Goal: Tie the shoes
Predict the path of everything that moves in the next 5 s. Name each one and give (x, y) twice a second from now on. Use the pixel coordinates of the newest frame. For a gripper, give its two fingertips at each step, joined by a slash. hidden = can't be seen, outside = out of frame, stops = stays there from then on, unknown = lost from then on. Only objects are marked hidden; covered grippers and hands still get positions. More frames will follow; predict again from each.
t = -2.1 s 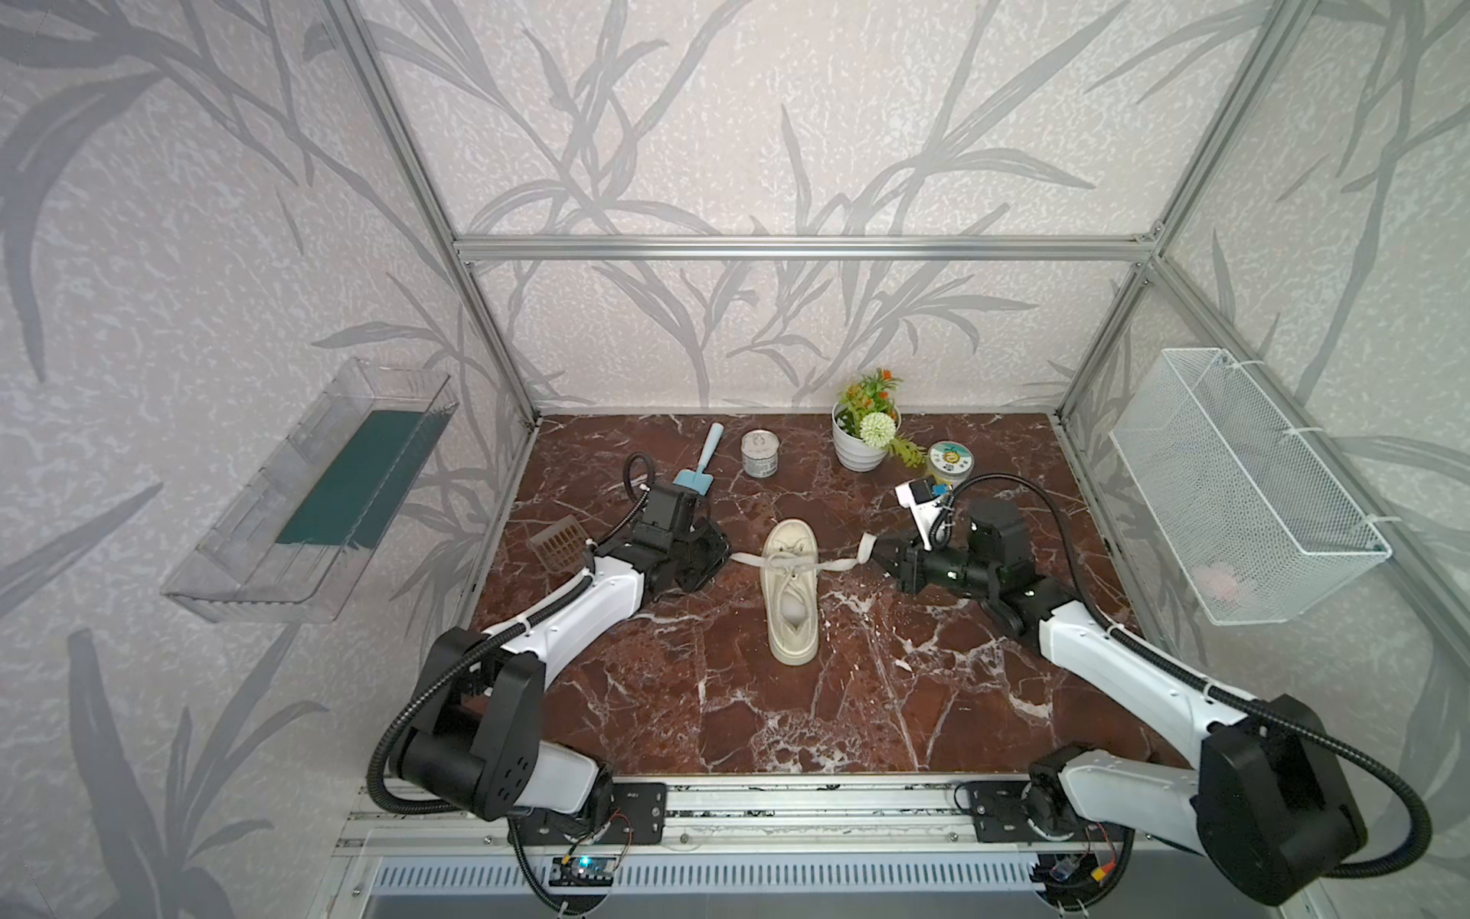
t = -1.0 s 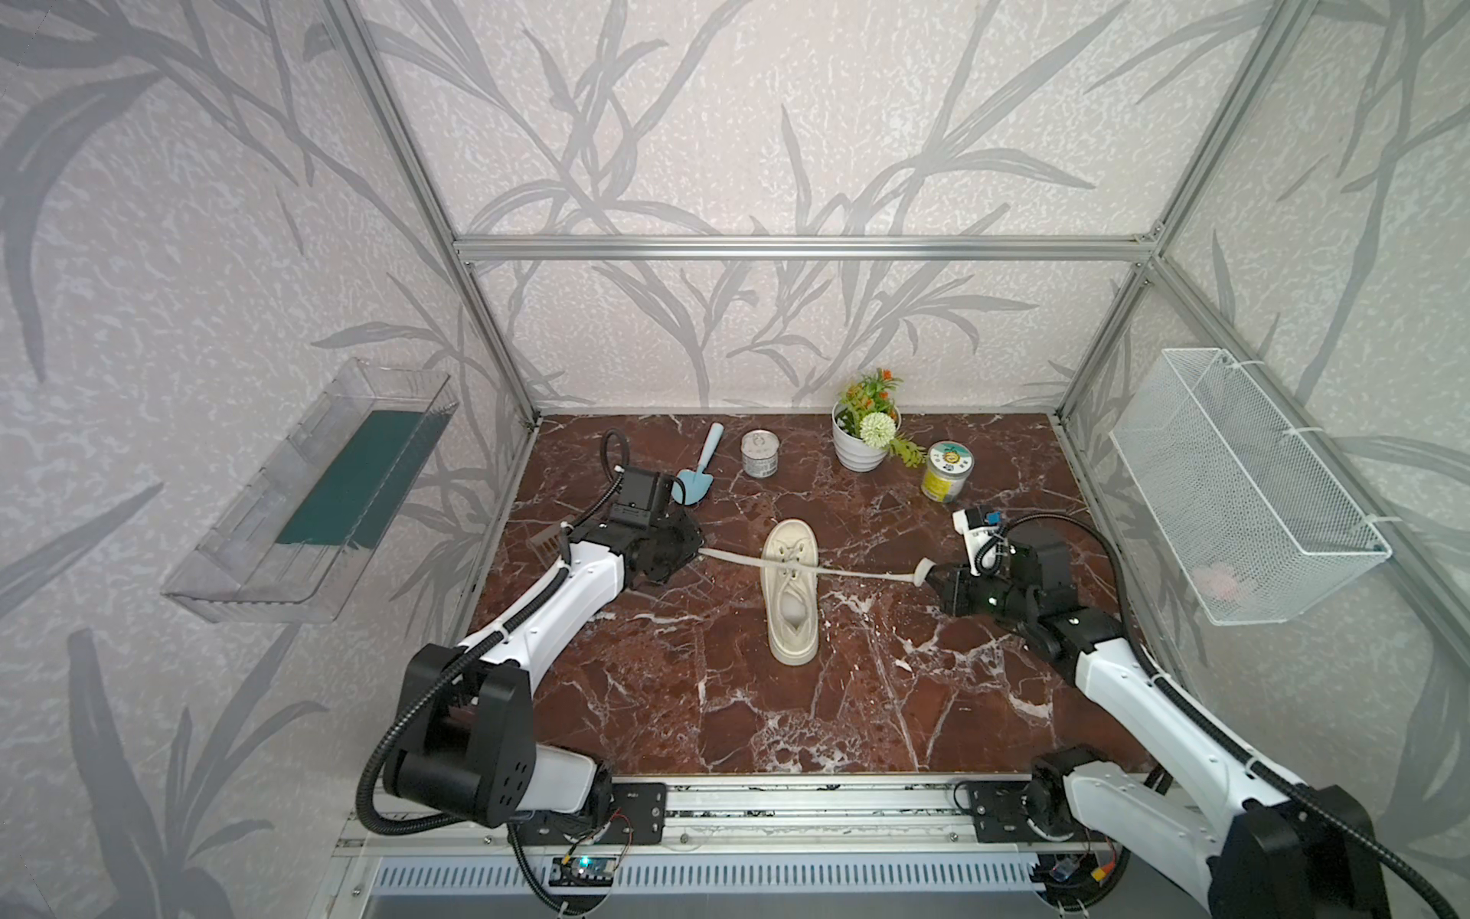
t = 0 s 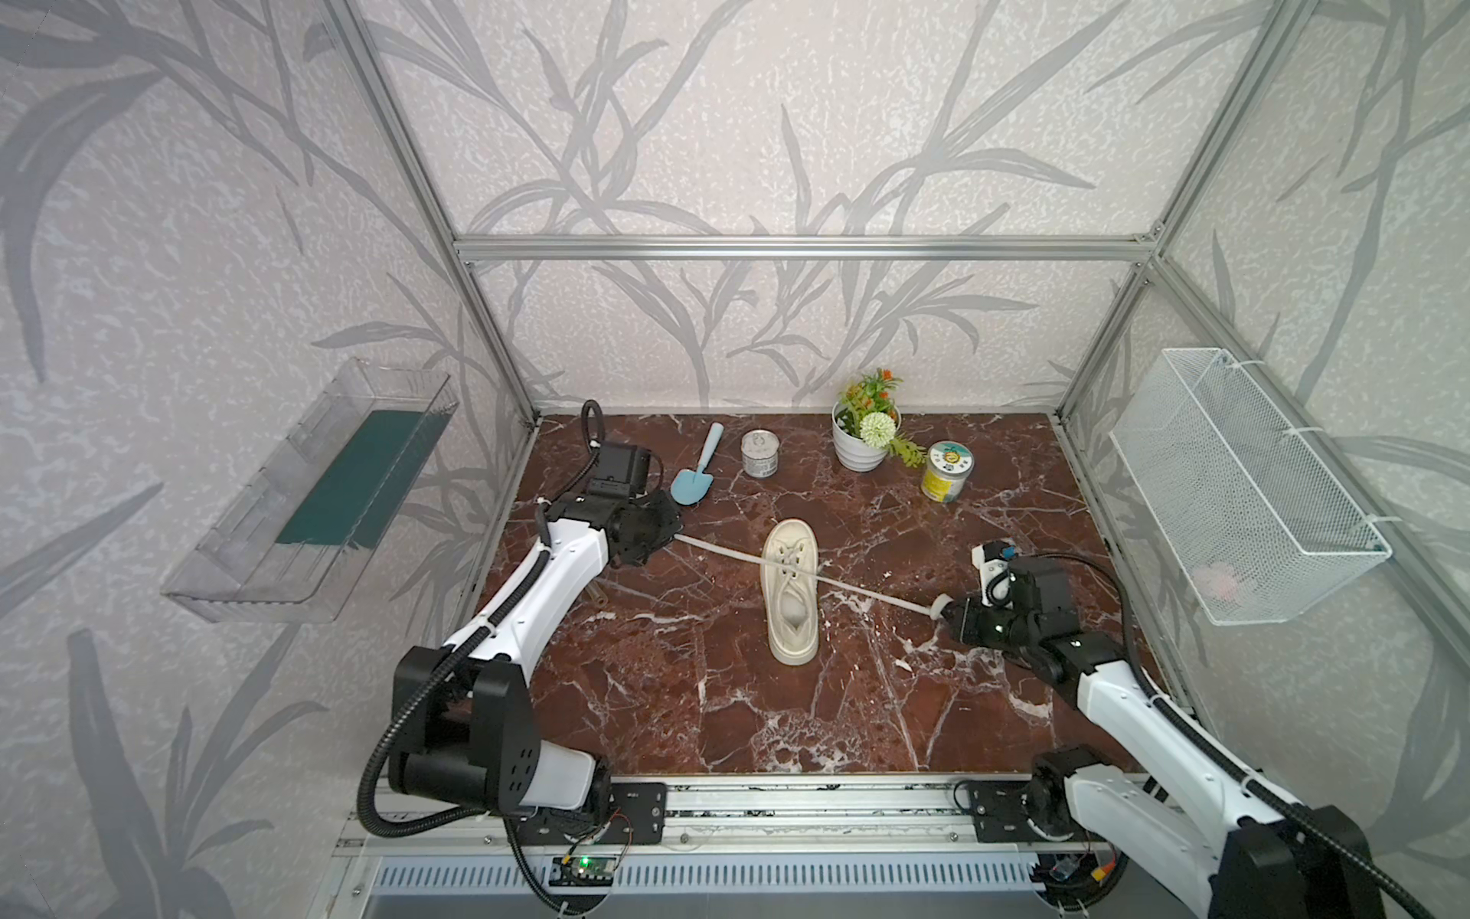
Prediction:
cream shoelace: (804, 572) (802, 572) (799, 588) (799, 591) (799, 593) (788, 593) (767, 588) (754, 586) (744, 586) stops
robot's left gripper: (673, 525)/(673, 525) (659, 530)/(659, 530) (650, 538)/(650, 538) (647, 546)/(647, 546) (656, 573)/(656, 573) (671, 601)/(674, 598) stops
robot's right gripper: (945, 609)/(946, 610) (956, 612)/(958, 612) (967, 618)/(968, 618) (969, 619)/(970, 619) (962, 612)/(964, 613) (897, 576)/(898, 576) (829, 543)/(830, 543) (757, 545)/(759, 545) (735, 557)/(736, 557) (710, 546)/(732, 547) (730, 554)/(756, 552)

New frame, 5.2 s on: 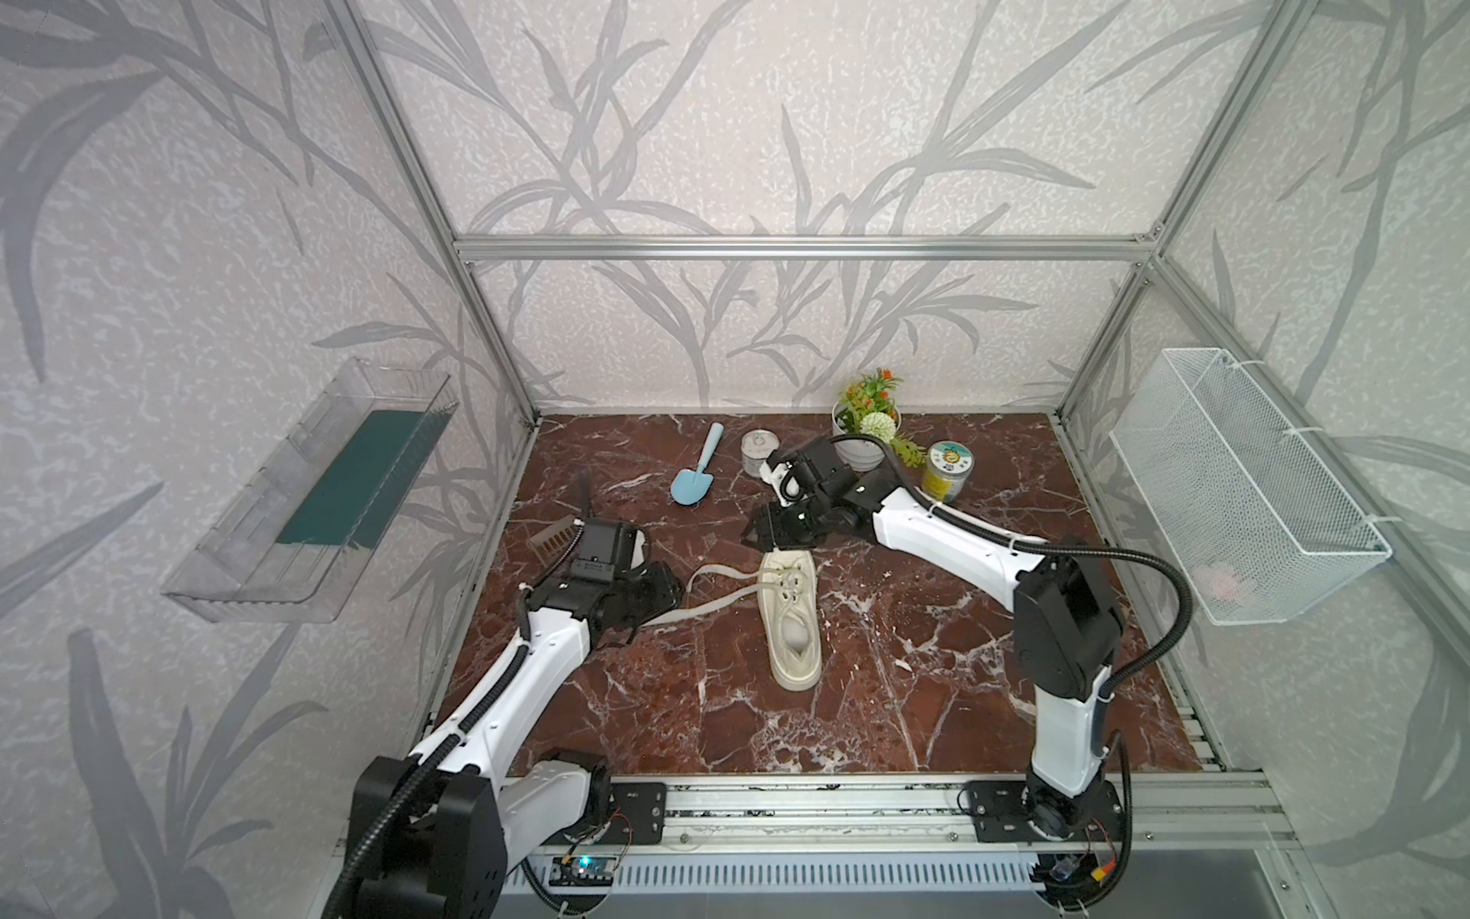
cream shoelace: (733, 588) (733, 588) (733, 588) (733, 588) (733, 588) (734, 588) (742, 585) (756, 582) (764, 579) stops
robot's left gripper: (669, 593)/(688, 585) (713, 580)/(733, 590) (719, 584)/(733, 607) (730, 586)/(740, 607) (737, 586)/(744, 601) (744, 593)/(744, 593) (756, 583)/(756, 583) (787, 570)/(787, 570) (803, 554)/(803, 554) (814, 562)/(814, 562) (815, 555)/(820, 559)
robot's right gripper: (743, 538)/(769, 538) (807, 528)/(832, 532) (855, 521)/(879, 527) (864, 520)/(887, 527) (868, 518)/(892, 525) (870, 519)/(893, 526) (873, 529)/(895, 537) (869, 533)/(891, 540) (859, 541)/(879, 548) stops

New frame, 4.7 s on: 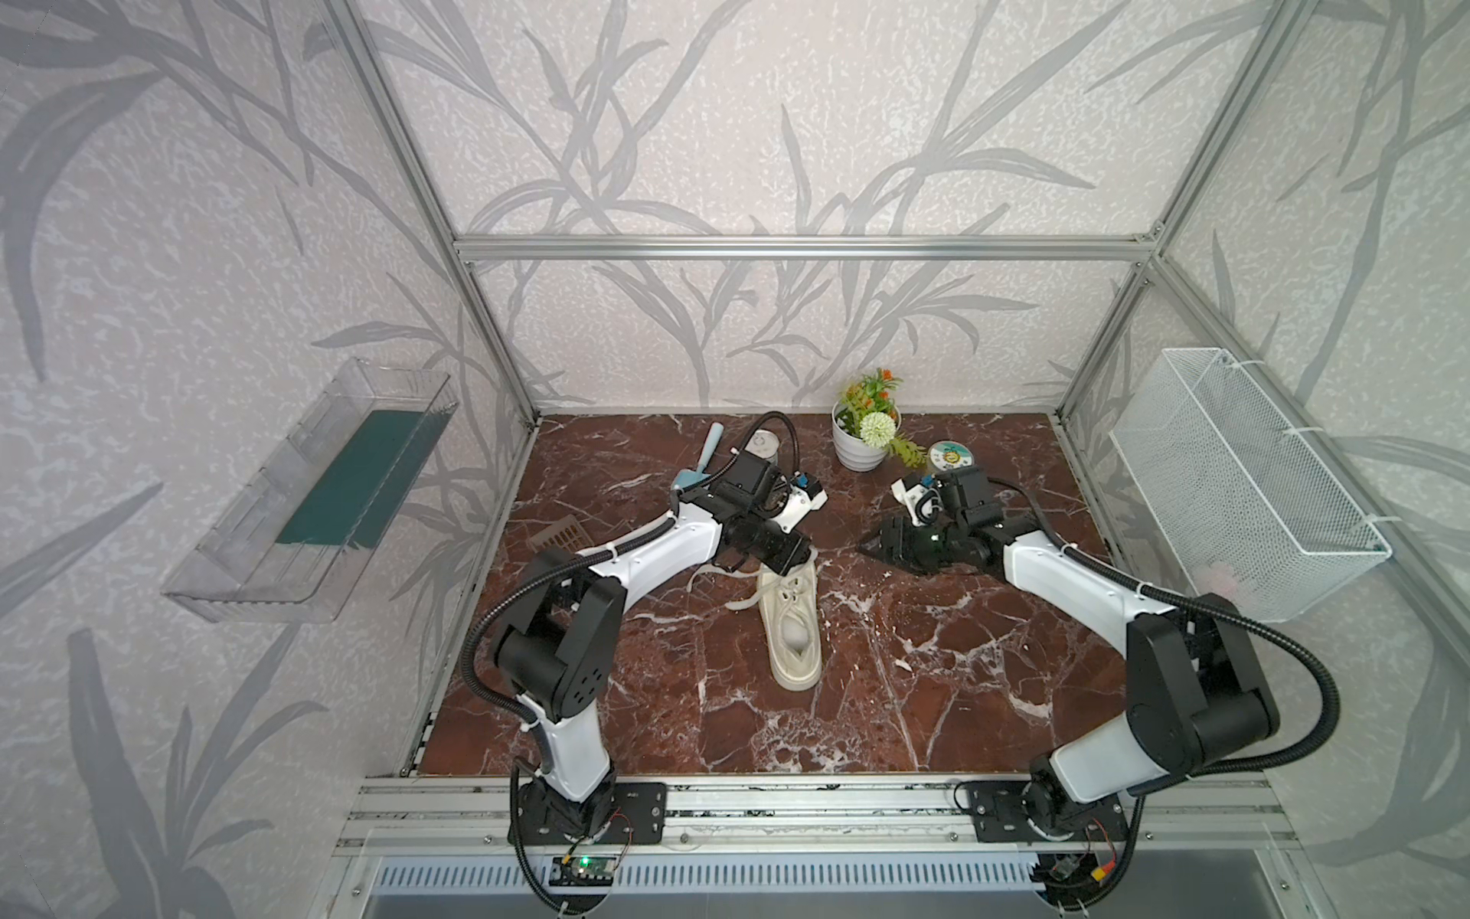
robot's left gripper: (816, 559)/(816, 560) (813, 553)/(819, 558) (809, 553)/(818, 561) (808, 553)/(818, 562) (807, 553)/(818, 563) (793, 547)/(808, 560) (755, 551)/(771, 568) (739, 565)/(748, 585) (747, 562)/(753, 584) (754, 565)/(757, 585) (761, 571)/(761, 571)
robot's right gripper: (856, 548)/(875, 556) (853, 549)/(871, 557) (820, 561)/(837, 571) (815, 554)/(831, 564) (817, 562)/(834, 573) (818, 560)/(835, 571) (830, 554)/(847, 565) (847, 579)/(863, 590) stops

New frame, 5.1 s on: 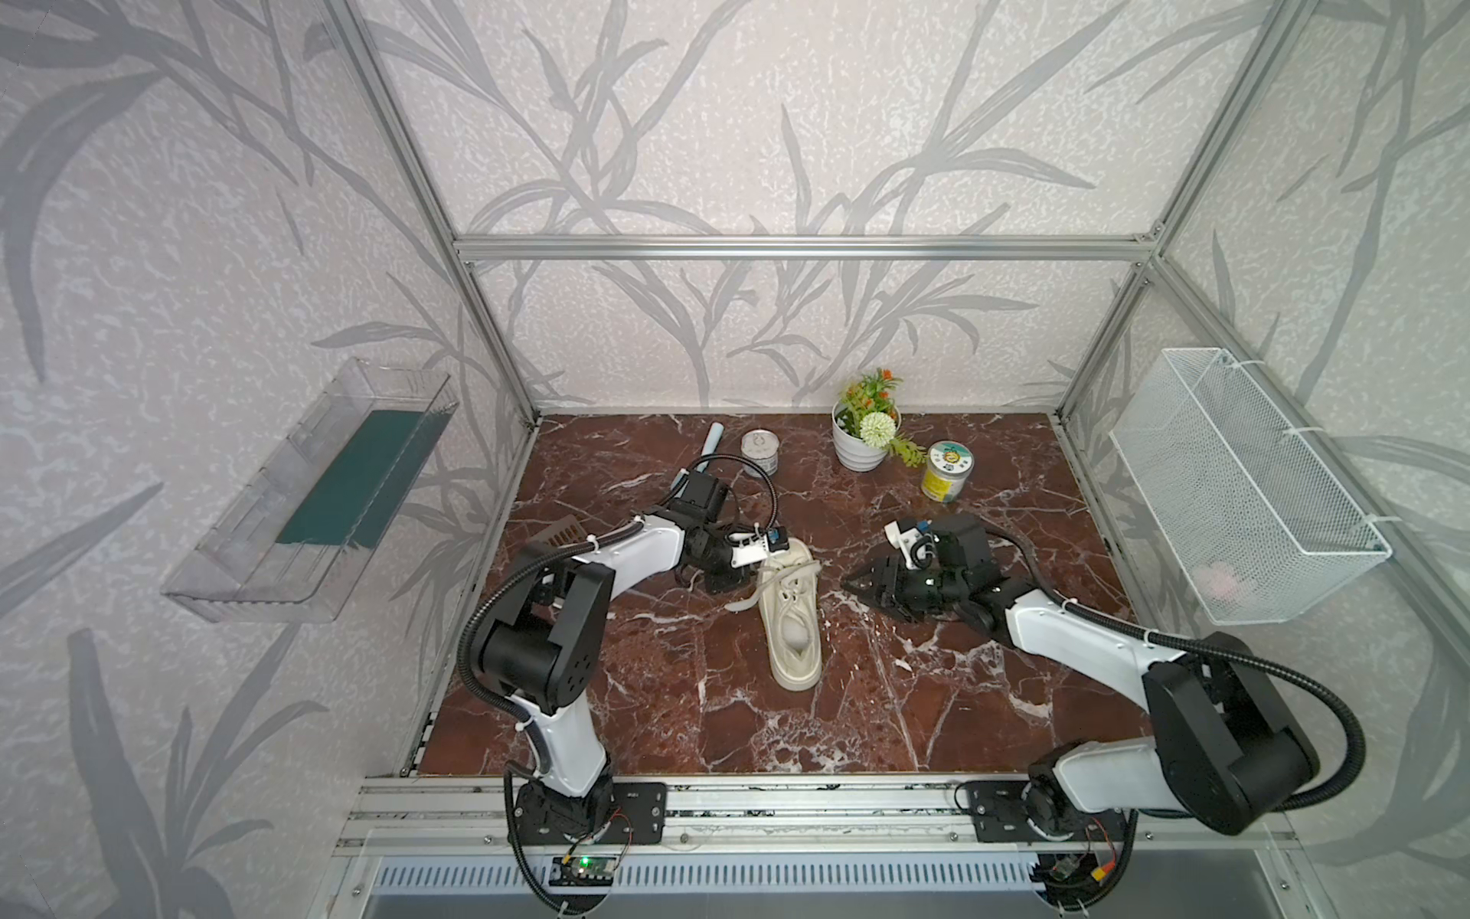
robot's right gripper: (841, 584)/(857, 597) (815, 575)/(819, 578) (793, 572)/(795, 574) (788, 578)/(790, 580) (795, 572)/(798, 576) (812, 585)/(813, 587) (812, 591)/(813, 593) (810, 593)/(810, 595) (801, 590)/(801, 591) stops

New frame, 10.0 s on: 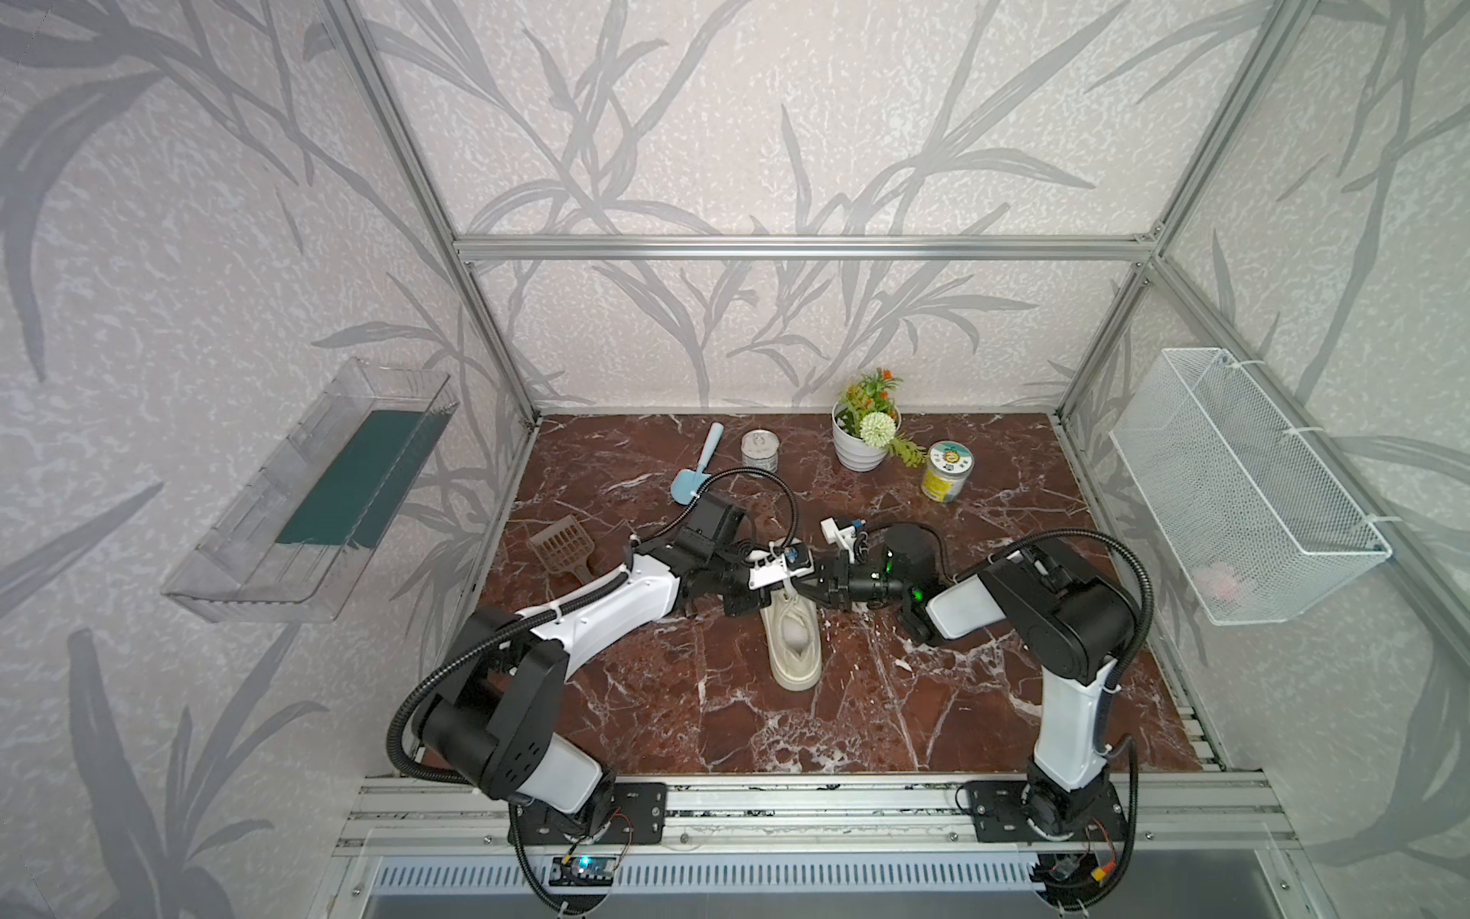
robot's left gripper: (786, 588)/(786, 589) (790, 588)/(790, 590) (788, 584)/(789, 590) (776, 566)/(782, 584) (777, 546)/(792, 571) (795, 538)/(811, 561) (807, 548)/(819, 566) (814, 556)/(814, 556) (813, 552)/(813, 552) (806, 546)/(806, 546) (800, 550)/(800, 550)
robot's right gripper: (784, 580)/(785, 584) (785, 579)/(786, 583) (786, 579)/(786, 580) (786, 584)/(786, 585) (786, 585)/(786, 586) (787, 587)/(787, 588) (787, 588)/(788, 588) (788, 588)/(788, 589) (797, 591)/(798, 592) (809, 596)/(809, 597) (821, 601)/(821, 602)

